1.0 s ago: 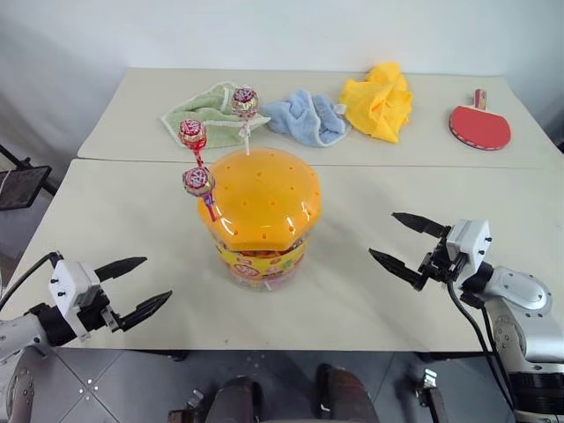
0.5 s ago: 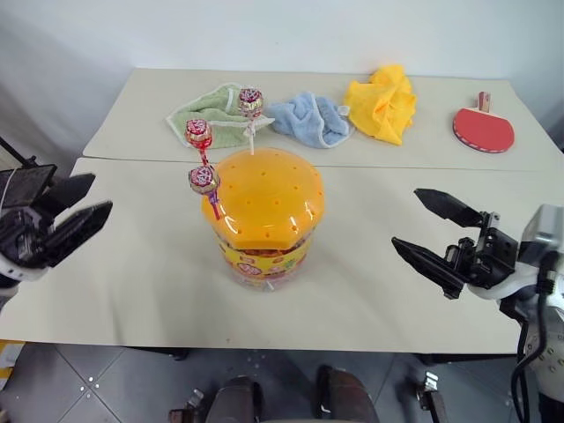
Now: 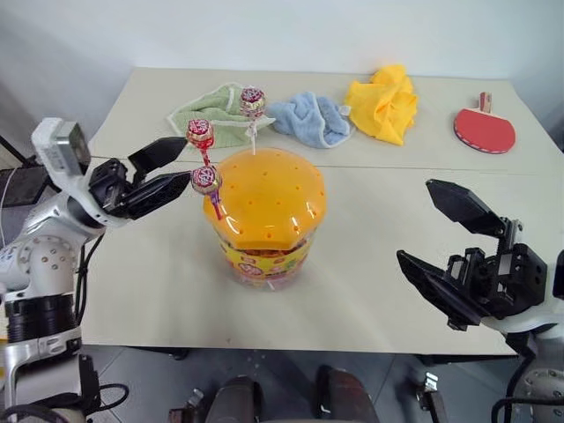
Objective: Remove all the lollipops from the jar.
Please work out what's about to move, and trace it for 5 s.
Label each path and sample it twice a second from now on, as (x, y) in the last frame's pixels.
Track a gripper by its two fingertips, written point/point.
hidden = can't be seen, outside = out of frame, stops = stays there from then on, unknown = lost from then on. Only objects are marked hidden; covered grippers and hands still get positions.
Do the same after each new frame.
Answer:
red lollipop: (203, 143) (202, 140) (161, 185) (107, 249) (159, 272) (181, 294) (183, 293) (180, 296) (180, 296) (175, 298) (175, 298)
purple lollipop with pink stick: (208, 187) (210, 185) (213, 178) (213, 178) (211, 180) (207, 180) (212, 179) (131, 76) (95, 248) (124, 278) (130, 278)
left gripper: (188, 139)/(192, 174) (206, 156)/(211, 160) (165, 197)/(168, 200) (110, 256)/(112, 258) (93, 242)/(113, 257) (224, 163)/(219, 207) (221, 184)/(225, 205) (159, 99)/(166, 102) (103, 258)/(107, 261) (97, 274)/(115, 284) (174, 169)/(188, 198)
right gripper: (426, 182)/(397, 252) (425, 188)/(389, 255) (393, 221)/(379, 295) (358, 265)/(368, 346) (392, 233)/(384, 300) (451, 183)/(436, 271) (434, 200)/(412, 278) (421, 190)/(411, 279) (352, 249)/(365, 332) (356, 256)/(367, 332) (433, 196)/(428, 263)

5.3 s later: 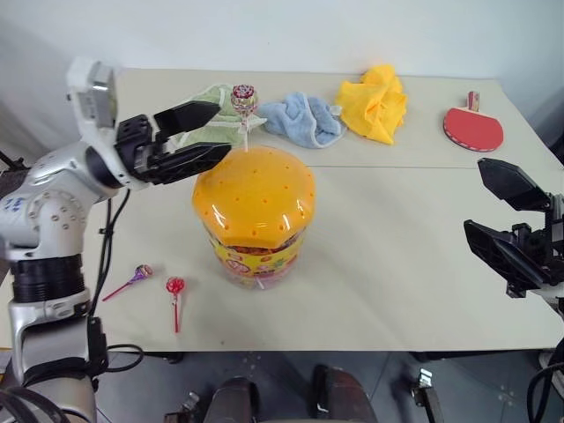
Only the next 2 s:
lollipop with white stick: (244, 109) (249, 109) (236, 76) (135, 156) (104, 263)
left gripper: (220, 107)/(232, 147) (244, 120)/(253, 141) (239, 97)/(245, 103) (135, 171)/(140, 174) (100, 274)/(104, 277)
right gripper: (478, 160)/(464, 222) (466, 154)/(447, 215) (453, 145)/(435, 209) (372, 211)/(380, 288) (343, 247)/(361, 320)

